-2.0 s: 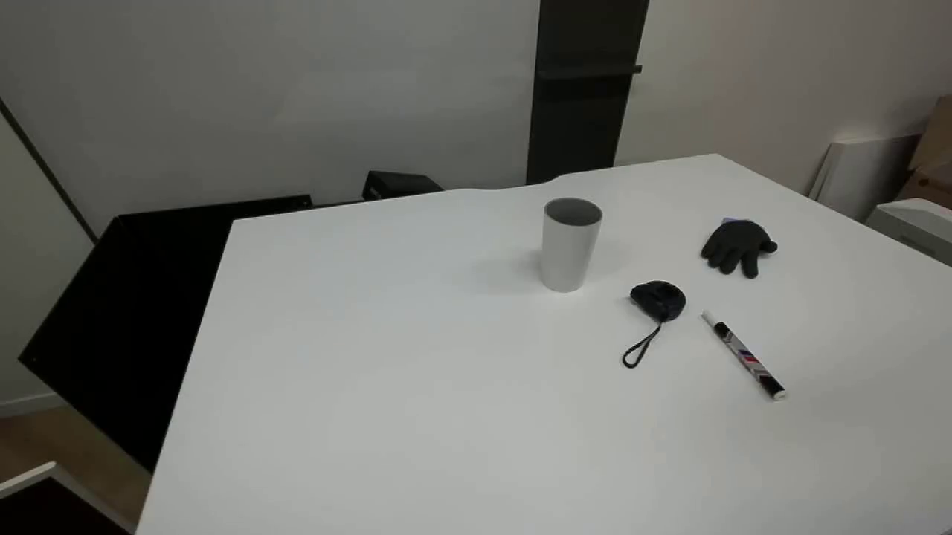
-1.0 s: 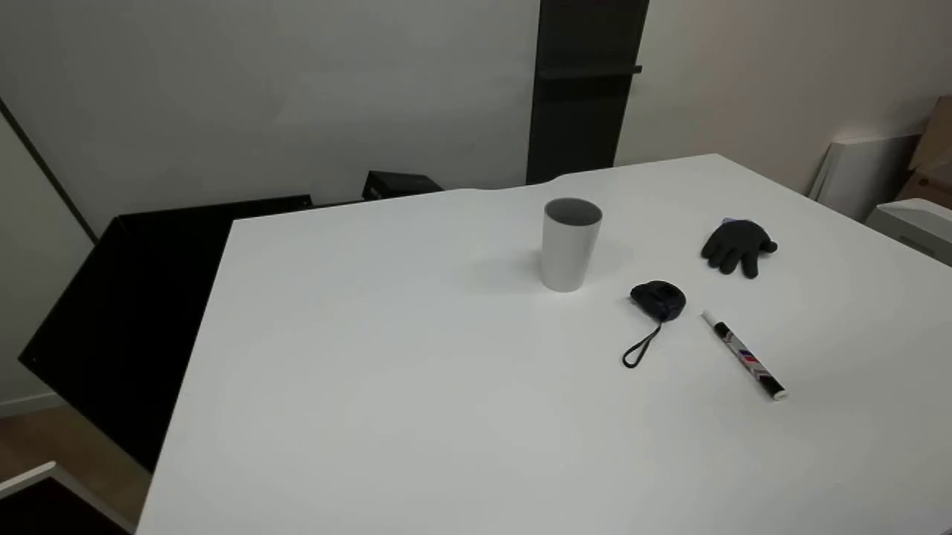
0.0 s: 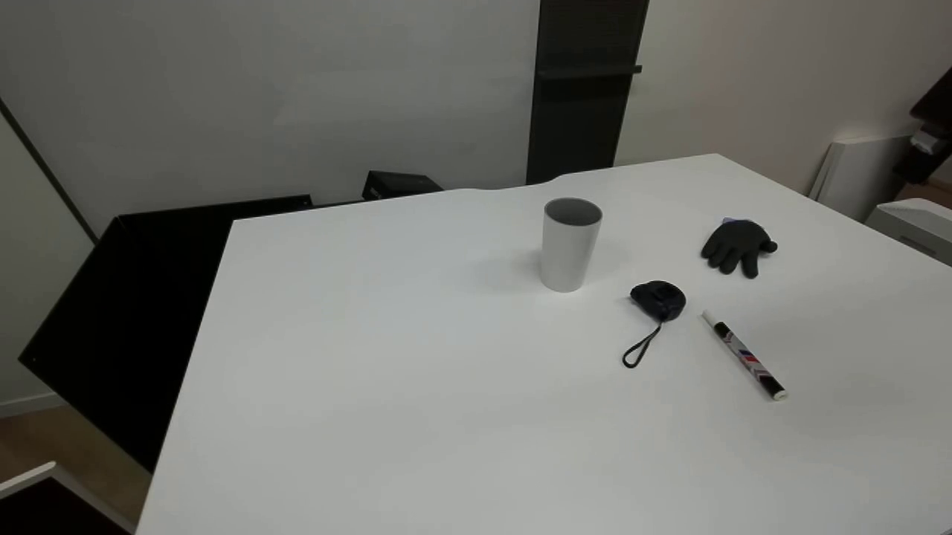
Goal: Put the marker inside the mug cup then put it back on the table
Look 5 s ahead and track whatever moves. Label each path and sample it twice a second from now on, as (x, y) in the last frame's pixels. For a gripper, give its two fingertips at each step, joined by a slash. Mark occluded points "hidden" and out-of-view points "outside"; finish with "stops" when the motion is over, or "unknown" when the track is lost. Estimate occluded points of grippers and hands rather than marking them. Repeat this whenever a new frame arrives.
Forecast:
gripper: outside/(908, 176) (910, 212)/(837, 220) (854, 246)/(788, 258) (822, 262)/(760, 277) (820, 274)/(756, 286) (821, 278)/(758, 290) (824, 295)/(762, 309) (813, 315)/(752, 329) (808, 339)/(748, 352) (801, 353)/(739, 364) (788, 358)/(727, 367)

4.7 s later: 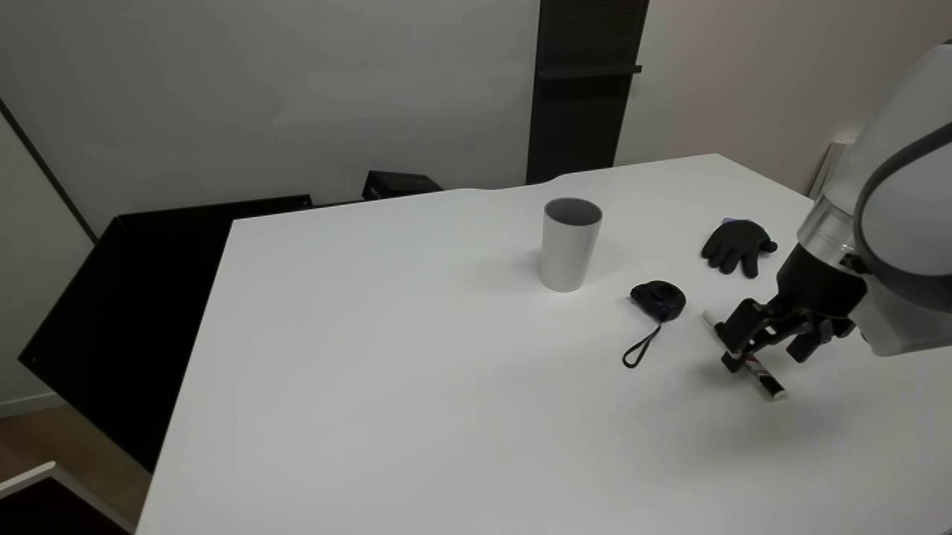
black and white marker: (744, 355) (744, 355) (744, 355) (743, 354) (739, 352) (745, 321) (742, 269) (718, 221) (678, 194) (633, 180) (590, 173)
gripper: (793, 355)/(732, 365) (785, 362)/(724, 370) (779, 366)/(719, 375) (762, 373)/(725, 378) (758, 368)/(739, 369) (763, 343)/(741, 340) (759, 287)/(737, 279) (728, 231)/(710, 216) (680, 193)/(666, 175) (625, 160)/(613, 140) (590, 185)/(580, 167)

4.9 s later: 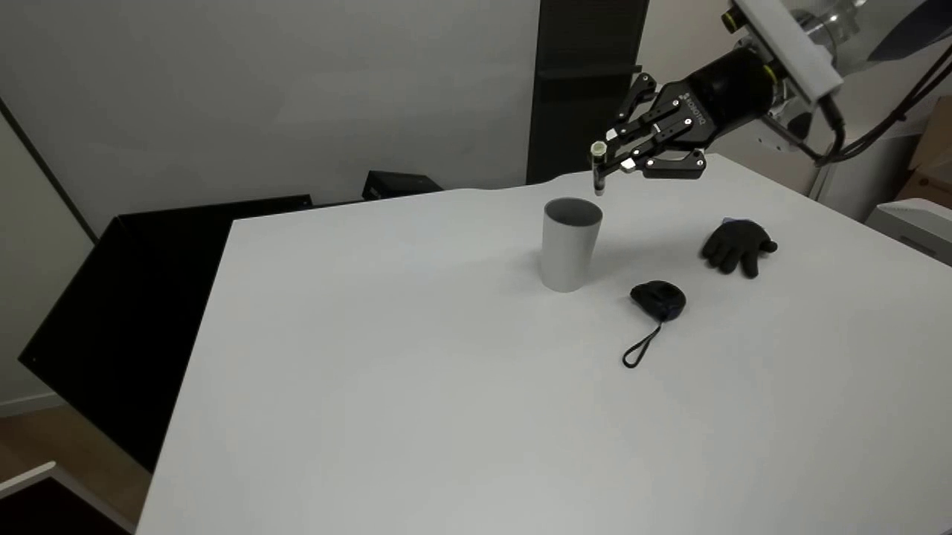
black and white marker: (599, 169) (567, 183) (552, 193) (566, 217) (571, 242) stops
gripper: (599, 180)/(589, 161) (564, 192)/(554, 175) (549, 201)/(541, 185) (563, 217)/(555, 201) (568, 218)/(547, 180) (586, 233)/(545, 187) (611, 241)/(559, 209) (633, 223)/(574, 206) (643, 216)/(582, 208) (652, 201)/(588, 200) (635, 208)/(571, 211)

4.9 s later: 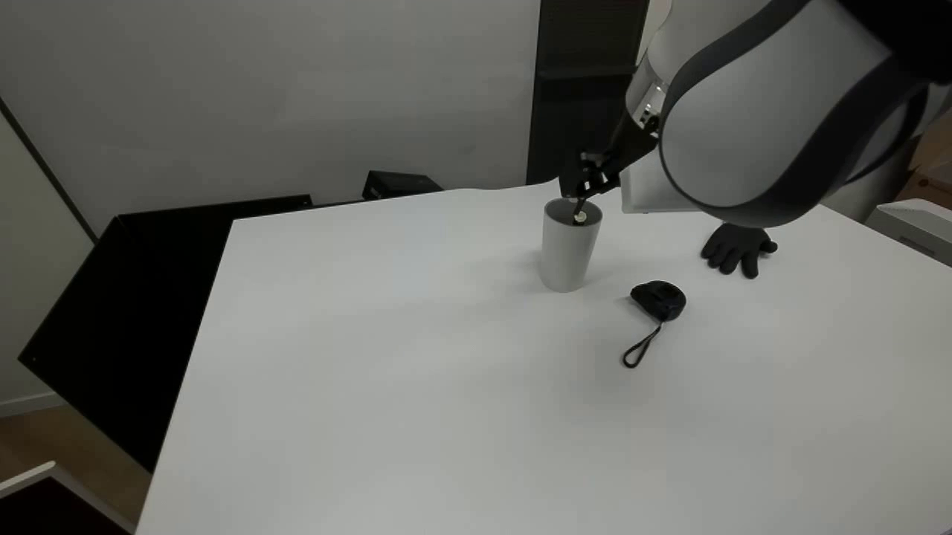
gripper: (639, 206)/(574, 208) (634, 209)/(569, 213) (630, 205)/(566, 209) (623, 206)/(561, 209) (622, 205)/(560, 208) (618, 216)/(557, 221) (610, 216)/(550, 221) (601, 208)/(541, 212) (591, 208)/(548, 211) (582, 218)/(564, 219) (581, 213)/(563, 215)

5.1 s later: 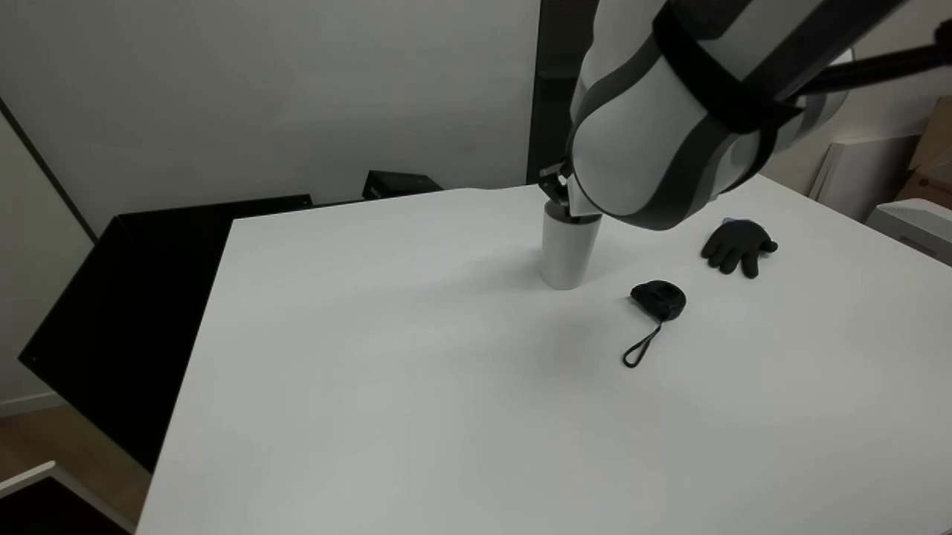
black and white marker: (570, 235) (567, 200) (570, 169) (571, 152) (577, 143) (586, 152) (577, 165) (568, 155) (560, 180) (551, 227) (558, 295)
gripper: (581, 209)/(563, 211) (580, 163)/(562, 166) (578, 142)/(560, 145) (574, 125)/(555, 127) (599, 100)/(580, 100) (604, 127)/(585, 125) (588, 139)/(569, 137) (582, 126)/(562, 127) (559, 100)/(539, 101) (543, 145)/(522, 146) (563, 260)/(543, 263)

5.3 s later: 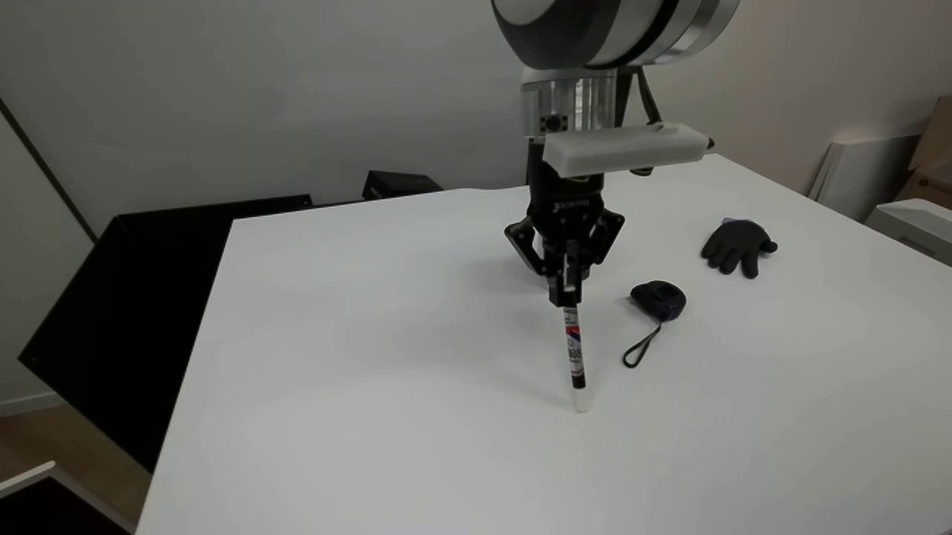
black and white marker: (574, 346) (585, 392) stops
gripper: (573, 299)/(553, 303) (578, 323)/(545, 332) (578, 298)/(520, 315) (630, 288)/(561, 310) (672, 311)/(599, 333) (671, 339)/(600, 360) (671, 339)/(599, 360) (657, 355)/(588, 379) (647, 381)/(577, 401) (636, 394)/(567, 410) (638, 407)/(568, 422)

